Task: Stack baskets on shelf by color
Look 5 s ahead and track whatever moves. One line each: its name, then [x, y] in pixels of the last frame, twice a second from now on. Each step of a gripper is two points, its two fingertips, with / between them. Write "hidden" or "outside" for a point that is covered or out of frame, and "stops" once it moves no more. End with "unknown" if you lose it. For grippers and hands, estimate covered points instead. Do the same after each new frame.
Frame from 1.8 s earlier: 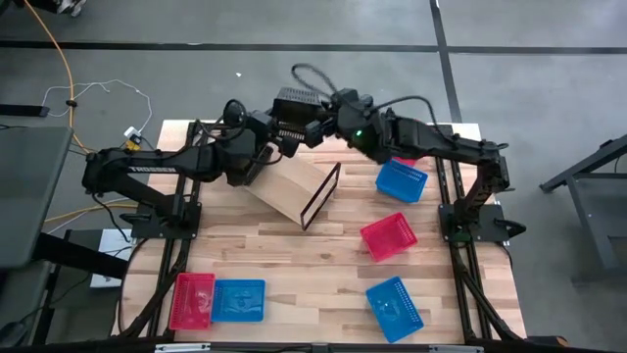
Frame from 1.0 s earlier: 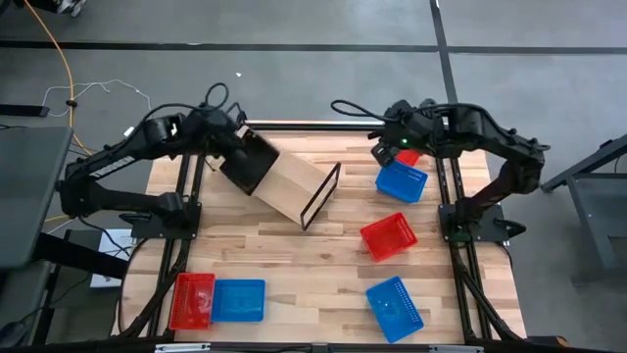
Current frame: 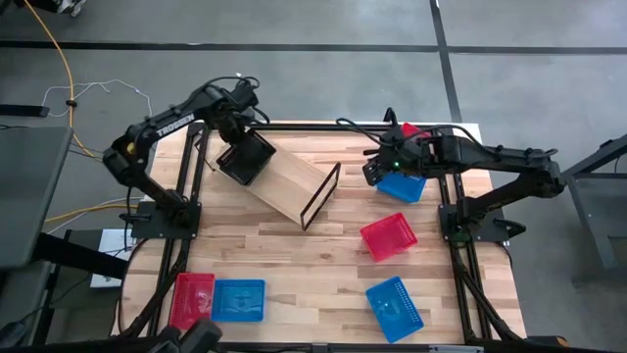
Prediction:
robot's left gripper: [239, 145]/[239, 145] [238, 144]/[238, 144] [242, 142]/[245, 145] [240, 130]/[247, 134] [239, 142]/[239, 142] [245, 141]/[245, 141] [248, 151]/[248, 151] [243, 134]/[243, 134] [237, 139]/[237, 139] [245, 137]/[245, 137] [274, 171]/[274, 171]

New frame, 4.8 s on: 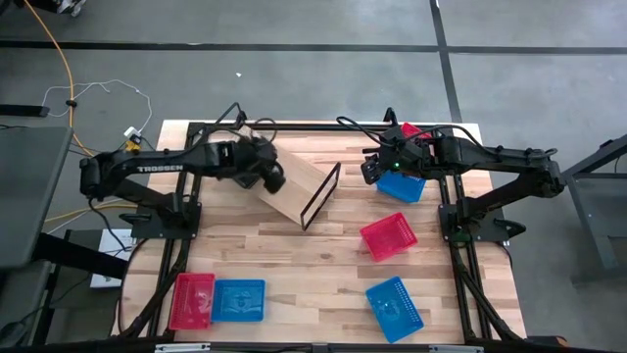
red plastic basket: [388, 236] [388, 236] [388, 236] [388, 236] [388, 236] [388, 236] [388, 236] [388, 236] [388, 236] [384, 222] [376, 199]
robot's left gripper: [276, 163]/[276, 163] [279, 175]/[279, 175] [271, 175]/[271, 175] [266, 172]/[266, 172] [265, 166]/[265, 166] [275, 157]/[275, 157] [276, 187]/[276, 187] [270, 192]/[270, 192] [246, 168]/[246, 168] [239, 166]/[239, 166] [228, 165]/[228, 165]
robot's right gripper: [365, 158]/[377, 151] [365, 159]/[377, 152] [365, 159]/[377, 152] [365, 159]/[377, 152] [365, 159]/[377, 152] [366, 166]/[378, 158] [378, 189]/[388, 179] [404, 229]/[415, 222] [400, 227]/[411, 222] [401, 227]/[406, 226] [391, 183]/[391, 183]

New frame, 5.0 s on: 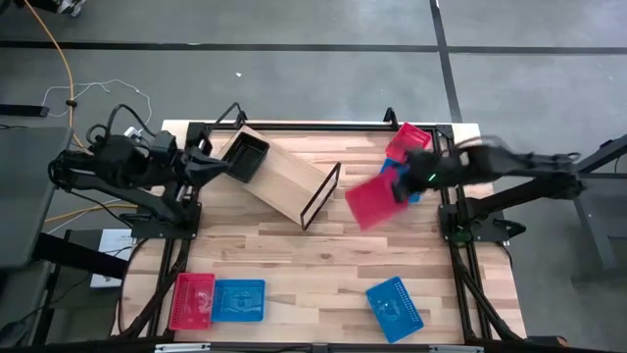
red plastic basket: [376, 199] [339, 133] [287, 157] [284, 169] [282, 175] [281, 176] [280, 179] [279, 180] [279, 180] [274, 178] [270, 176]
robot's left gripper: [228, 165]/[228, 165] [220, 162]/[220, 162] [219, 156]/[219, 156] stops
robot's right gripper: [391, 183]/[391, 183] [356, 114]/[356, 114] [295, 136]/[295, 136] [292, 154]/[292, 154] [291, 159]/[291, 159] [290, 159]/[290, 159] [282, 159]/[287, 153] [302, 175]/[304, 173] [305, 186]/[305, 186] [295, 182]/[295, 182] [287, 177]/[287, 177]

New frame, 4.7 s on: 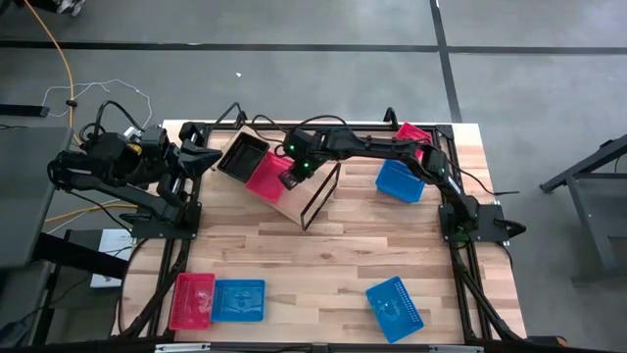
robot's left gripper: [223, 154]/[223, 154] [226, 152]/[226, 152] [264, 178]/[264, 178] [246, 202]/[246, 202] [244, 206]/[244, 206] [241, 188]/[241, 188] [235, 174]/[235, 174] [235, 201]/[235, 201] [253, 200]/[253, 200] [251, 186]/[251, 186] [259, 178]/[259, 178]
robot's right gripper: [290, 180]/[290, 180] [297, 174]/[297, 174] [329, 143]/[329, 143] [355, 133]/[355, 133] [356, 136]/[356, 136] [356, 136]/[356, 136] [356, 136]/[356, 136] [356, 136]/[356, 136] [356, 135]/[356, 135] [356, 135]/[356, 135] [381, 142]/[381, 142]

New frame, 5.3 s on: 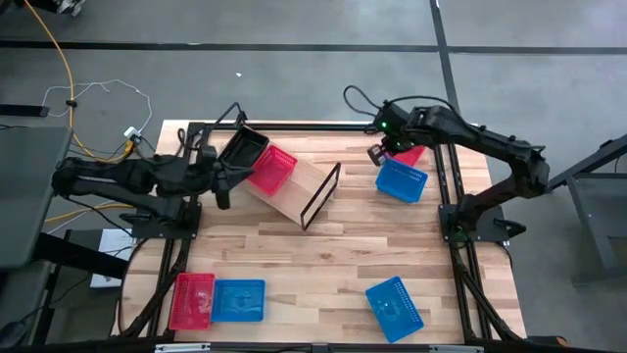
red plastic basket: [408, 144] [408, 144] [408, 144] [409, 144] [391, 128] [336, 138] [294, 151] [283, 157] [280, 155] [276, 160] [274, 163]
robot's left gripper: [253, 171]/[253, 171] [251, 170]/[251, 170] [251, 170]/[251, 170] [251, 170]/[251, 170] [250, 166]/[250, 166] [244, 152]/[244, 152] [243, 151]/[243, 151] [237, 148]/[237, 148] [234, 145]/[234, 145] stops
robot's right gripper: [385, 146]/[385, 145] [379, 155]/[388, 150] [379, 153]/[389, 149] [386, 153]/[387, 153] [375, 129]/[375, 128] [318, 124]/[318, 124] [270, 156]/[270, 156] [266, 162]/[266, 162] [263, 161]/[263, 161] [259, 170]/[259, 170] [259, 171]/[259, 171]

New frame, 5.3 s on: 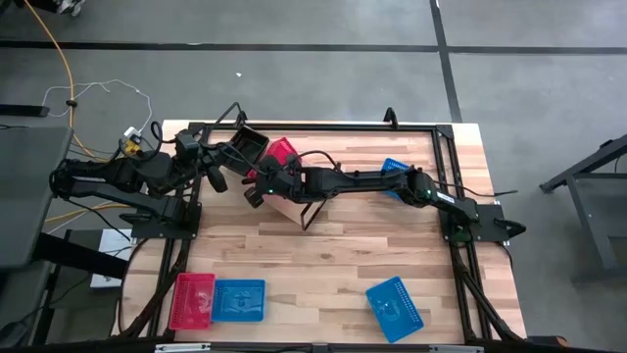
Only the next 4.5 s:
robot's left gripper: [233, 144]/[233, 144] [233, 143]/[233, 143] [235, 144]/[235, 144] [235, 144]/[235, 144] [251, 165]/[252, 168] [273, 194]/[272, 207] [270, 205]/[268, 219] [227, 259]/[224, 274] [204, 275]/[201, 290] [201, 272]/[198, 286]
robot's right gripper: [258, 173]/[259, 172] [258, 174]/[268, 162] [297, 172]/[304, 157] [325, 162]/[332, 146] [351, 174]/[359, 164] [359, 172]/[365, 163] [365, 173]/[367, 171] stops

